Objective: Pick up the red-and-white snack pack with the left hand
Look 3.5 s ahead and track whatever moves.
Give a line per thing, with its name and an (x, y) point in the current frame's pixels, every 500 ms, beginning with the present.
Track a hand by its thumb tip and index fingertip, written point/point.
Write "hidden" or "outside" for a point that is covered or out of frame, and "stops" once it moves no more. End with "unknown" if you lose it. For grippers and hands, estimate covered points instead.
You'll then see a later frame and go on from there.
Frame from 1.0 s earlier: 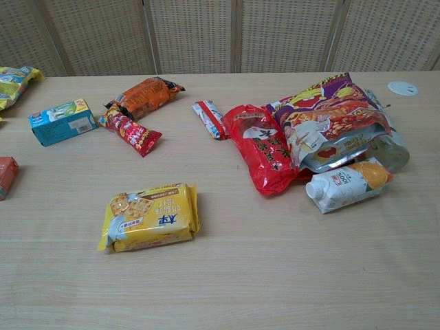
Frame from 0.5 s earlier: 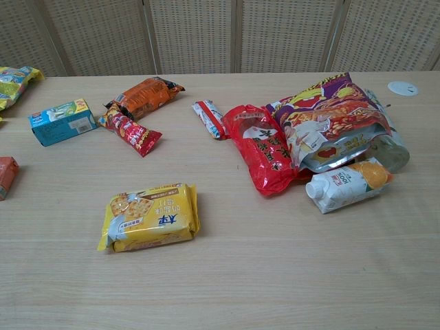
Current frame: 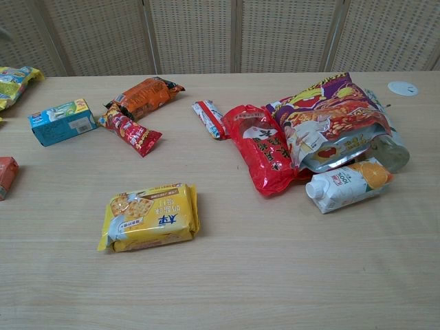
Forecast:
red-and-white snack pack: (130, 131) (130, 131) (130, 131) (128, 133) (116, 124) (99, 75) (45, 3) hidden
five-fingered robot hand: outside (67, 135)/(114, 79) (114, 148)/(152, 100) (133, 151)/(155, 123) (142, 131)/(154, 111) (151, 96)/(155, 72) outside outside

